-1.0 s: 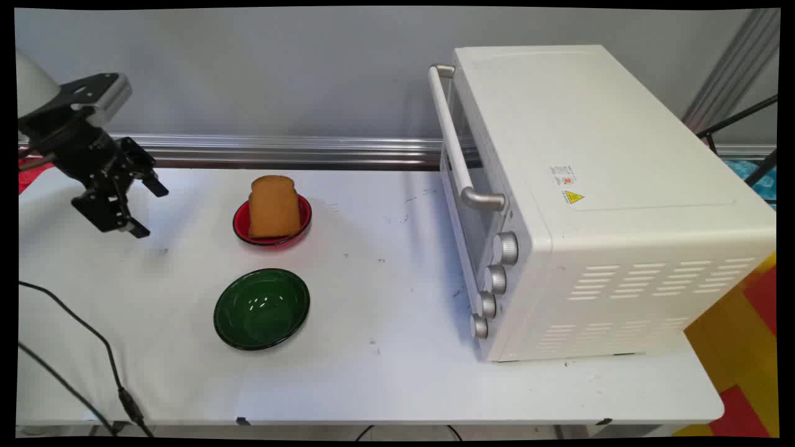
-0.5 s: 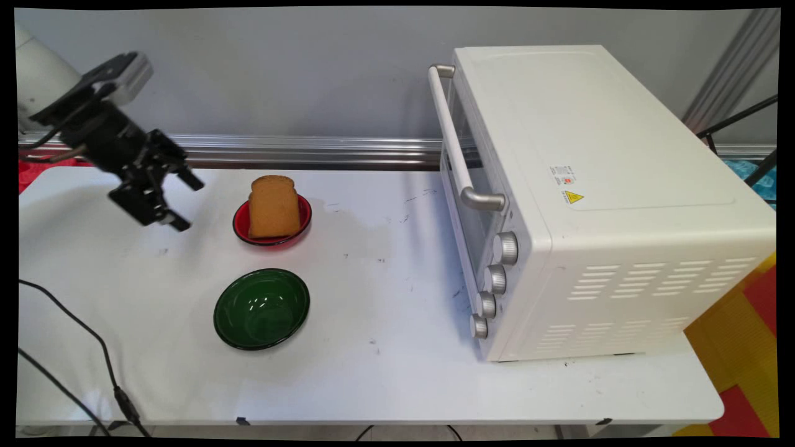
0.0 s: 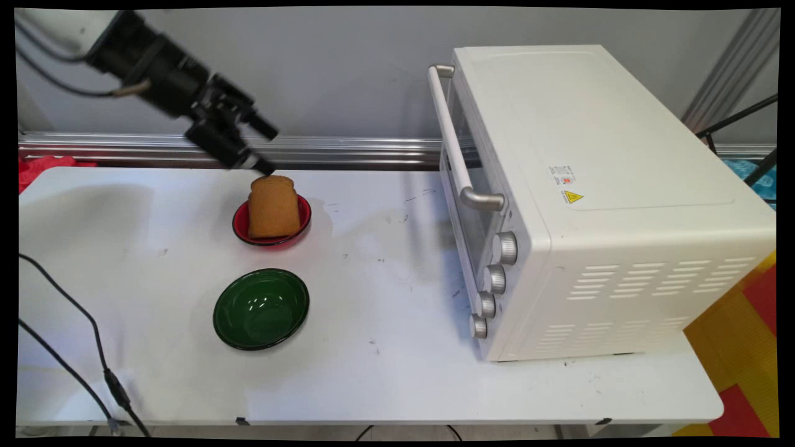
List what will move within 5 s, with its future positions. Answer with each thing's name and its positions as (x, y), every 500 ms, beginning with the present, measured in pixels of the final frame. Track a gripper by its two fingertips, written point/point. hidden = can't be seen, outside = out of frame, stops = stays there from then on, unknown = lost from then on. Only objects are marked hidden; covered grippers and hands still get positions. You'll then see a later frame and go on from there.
oven door with glass and handle: (467, 183) (467, 183) (467, 183) (467, 183) (467, 183) (467, 183) (466, 183) (455, 183) (434, 188) (419, 195) (408, 202)
black robot gripper: (273, 135)/(270, 171) (318, 119)/(314, 142) (362, 103)/(358, 112) (408, 95)/(403, 102) (446, 98)/(441, 104) (465, 110)/(460, 117) (467, 124)/(462, 131) (449, 138)/(444, 144) (409, 156)/(404, 163) (381, 169)/(377, 177) (364, 179)/(360, 186)

